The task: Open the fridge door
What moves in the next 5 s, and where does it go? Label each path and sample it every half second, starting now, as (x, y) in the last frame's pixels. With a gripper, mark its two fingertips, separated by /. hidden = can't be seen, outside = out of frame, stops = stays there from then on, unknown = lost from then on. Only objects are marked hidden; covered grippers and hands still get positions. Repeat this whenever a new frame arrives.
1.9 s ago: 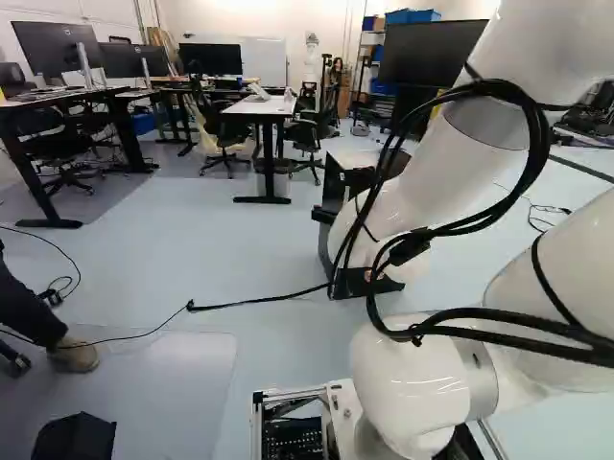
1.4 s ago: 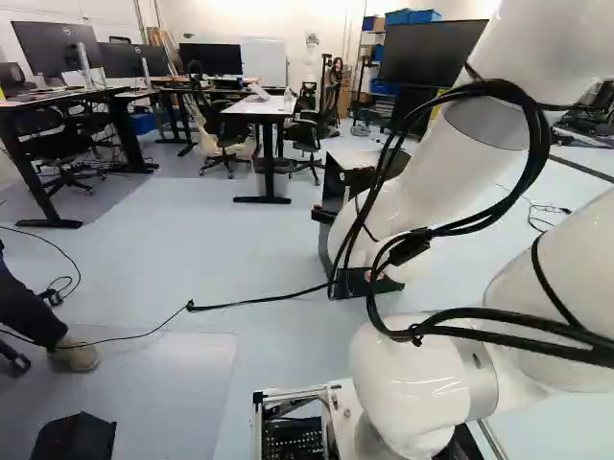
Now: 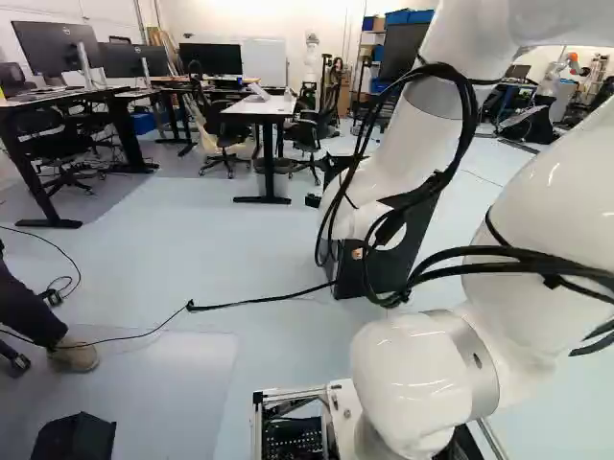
robot gripper: (336, 175)/(375, 172) (330, 172)/(366, 169) (327, 170)/(361, 167) (326, 169)/(357, 168) (327, 172)/(357, 170) (330, 177)/(358, 175) (333, 184)/(360, 182) stops

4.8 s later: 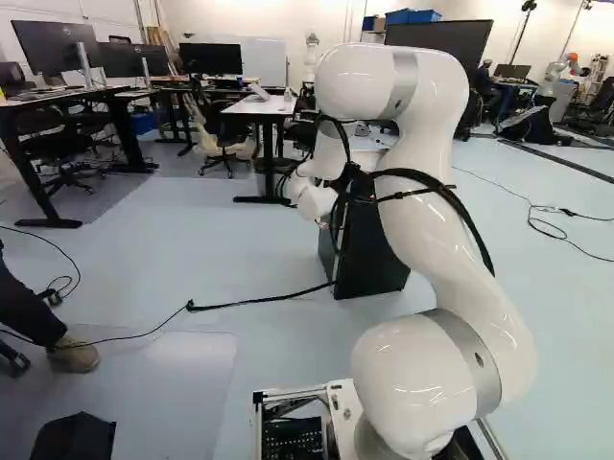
black mini fridge door: (382, 239) (382, 239) (383, 241) (387, 246) (394, 252) (402, 256) (409, 259) (418, 262) (428, 264) (432, 264) (438, 264)
black strap with thin cord: (192, 308) (192, 308) (192, 308) (192, 308) (193, 308) (194, 309) (194, 310) (197, 318) (200, 327) (201, 329) (205, 330)
robot gripper: (336, 185)/(360, 183) (344, 184)/(357, 183) (352, 187)/(360, 186) (362, 193)/(369, 193) (376, 204)/(382, 203) (390, 214)/(397, 213) (406, 220)/(412, 219) (423, 226)/(430, 225) (439, 228)/(446, 228) (447, 229)/(453, 228) (457, 229)/(463, 228)

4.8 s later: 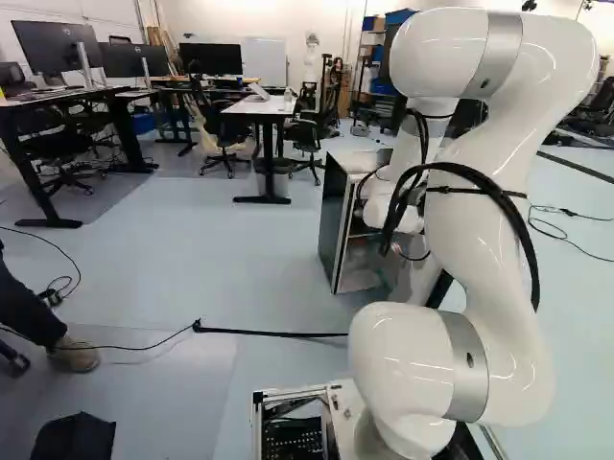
black mini fridge door: (434, 264) (443, 264) (451, 263) (456, 262) (460, 260) stops
black strap with thin cord: (201, 329) (211, 332) (219, 334) (224, 334) (230, 334) (233, 334) stops
robot gripper: (450, 229)/(457, 228) (465, 228)/(472, 227) (479, 227)/(485, 226) (487, 224)/(494, 224) (495, 222)/(502, 221) (499, 221)/(506, 220) (496, 217)/(505, 216) (485, 211)/(498, 210) (469, 210)/(485, 209) (451, 211)/(471, 209) (440, 210)/(462, 208)

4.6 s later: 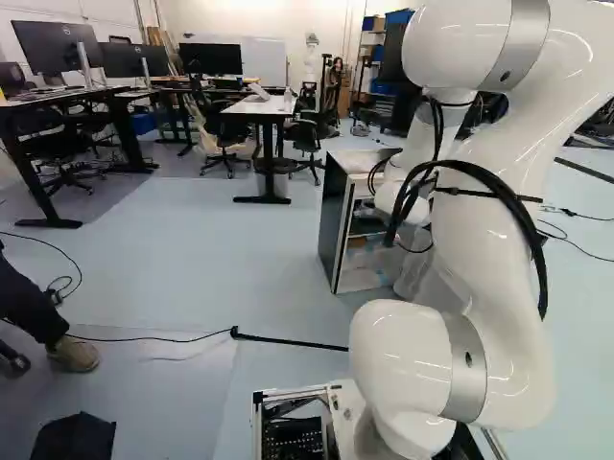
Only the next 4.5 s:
robot gripper: (447, 211)/(468, 209) (438, 210)/(461, 208) (429, 209)/(453, 207) (421, 207)/(447, 204) (411, 202)/(440, 199) (395, 196)/(428, 193) (378, 191)/(415, 188) (367, 188)/(405, 184) (356, 185)/(396, 181) (349, 183)/(390, 179)

